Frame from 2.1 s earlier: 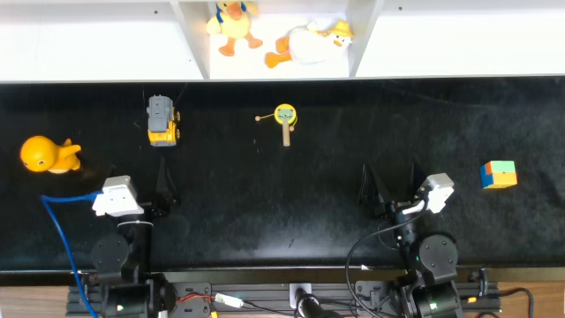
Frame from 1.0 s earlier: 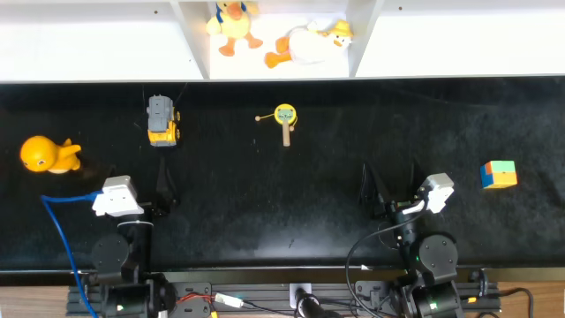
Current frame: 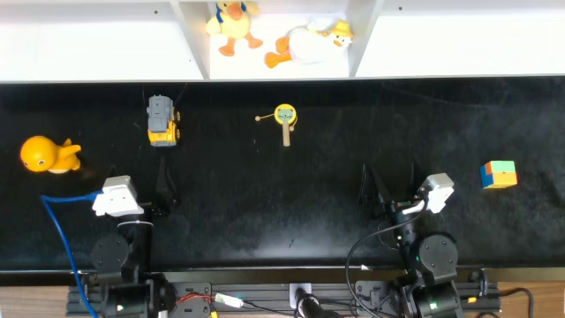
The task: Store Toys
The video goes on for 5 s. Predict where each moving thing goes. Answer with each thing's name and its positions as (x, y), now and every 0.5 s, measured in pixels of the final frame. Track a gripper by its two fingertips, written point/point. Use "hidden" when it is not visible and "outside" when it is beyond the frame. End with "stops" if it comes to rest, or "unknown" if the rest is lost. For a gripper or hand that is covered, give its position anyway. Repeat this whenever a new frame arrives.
left gripper: (112, 163)/(162, 156) (113, 163)/(163, 156) (102, 165)/(153, 158) (42, 181)/(88, 169) (7, 182)/(15, 164) (0, 184)/(1, 166) (0, 187)/(1, 170) (0, 187)/(7, 174) (0, 182)/(32, 173) (7, 166)/(57, 162) (19, 155)/(69, 151)

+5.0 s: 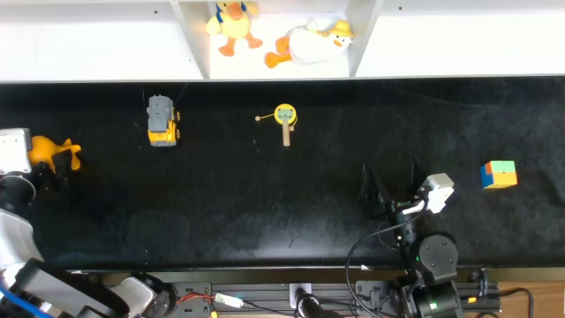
orange dinosaur toy: (50, 155) (47, 153) (39, 133) (39, 94) (45, 59) (49, 42) (52, 39) (56, 35) stops
left gripper: (19, 155)/(69, 151) (22, 152)/(58, 148) (17, 134)/(42, 128) (17, 98)/(41, 91) (25, 62)/(49, 54) (29, 44)/(53, 37) (31, 40)/(55, 33) (35, 36)/(61, 29) (33, 38)/(69, 29) (30, 39)/(78, 29) (28, 43)/(78, 34)

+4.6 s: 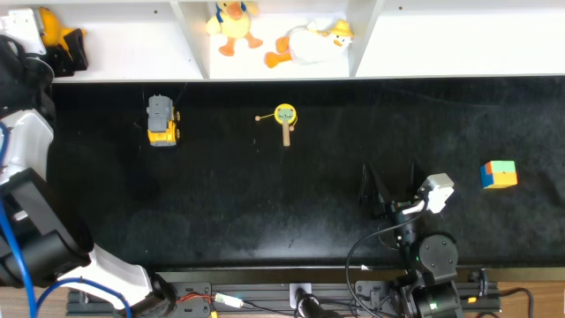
left gripper: (30, 39)/(79, 29) (28, 44)/(78, 35) (32, 63)/(83, 56) (48, 95)/(100, 92) (88, 116)/(136, 115) (126, 123)/(173, 123) (139, 122)/(184, 122) (140, 122)/(181, 121) (141, 122)/(178, 121) (142, 121)/(174, 120) (141, 115)/(170, 114)

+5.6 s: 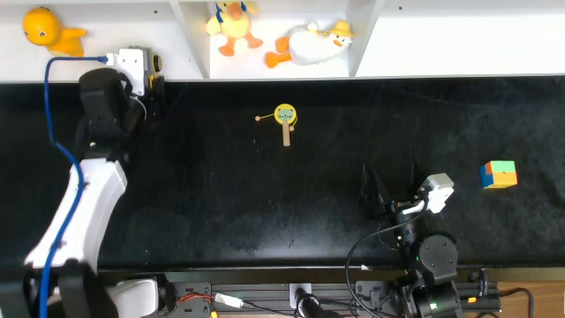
grey and yellow toy truck: (143, 72) (146, 61) (148, 57) (148, 53) (150, 49) (154, 46) stops
left gripper: (129, 78)/(160, 77) (133, 66)/(165, 65) (135, 61)/(167, 60) (135, 57)/(167, 56) (135, 55)/(168, 54) (130, 57)/(171, 56) (123, 65)/(173, 64) (107, 95)/(162, 94) (98, 142)/(156, 139) (101, 160)/(158, 157) (112, 169)/(164, 165)

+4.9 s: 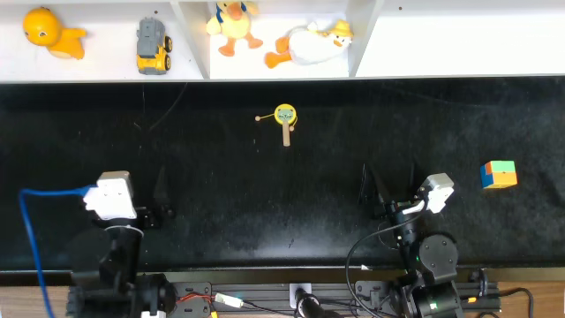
right gripper: (365, 163)/(414, 159) (365, 163)/(414, 159) (365, 163)/(414, 159) (365, 163)/(414, 159) (365, 163)/(414, 159) (365, 163)/(414, 159) (363, 162)/(412, 156) (353, 155)/(401, 144) (343, 148)/(391, 131) (294, 138)/(342, 124) (261, 132)/(306, 122)

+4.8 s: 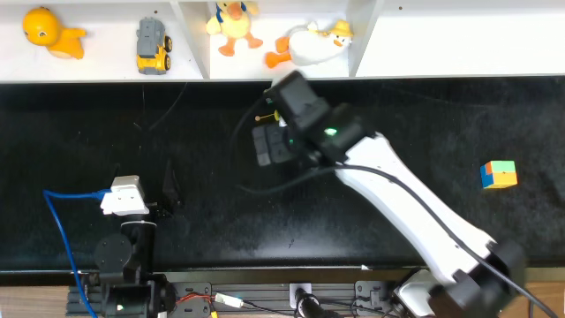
yellow rattle drum: (284, 120) hidden hidden hidden hidden hidden hidden (358, 113) (427, 67) (411, 43) (397, 26)
right gripper: (260, 132)/(306, 121) (262, 132)/(305, 123) (264, 133)/(304, 125) (267, 133)/(303, 126) (275, 132)/(294, 128) (302, 129)/(316, 126) (328, 126)/(339, 125) (354, 124)/(361, 123) (421, 79)/(428, 80) (407, 54)/(414, 54) (395, 39)/(402, 39)

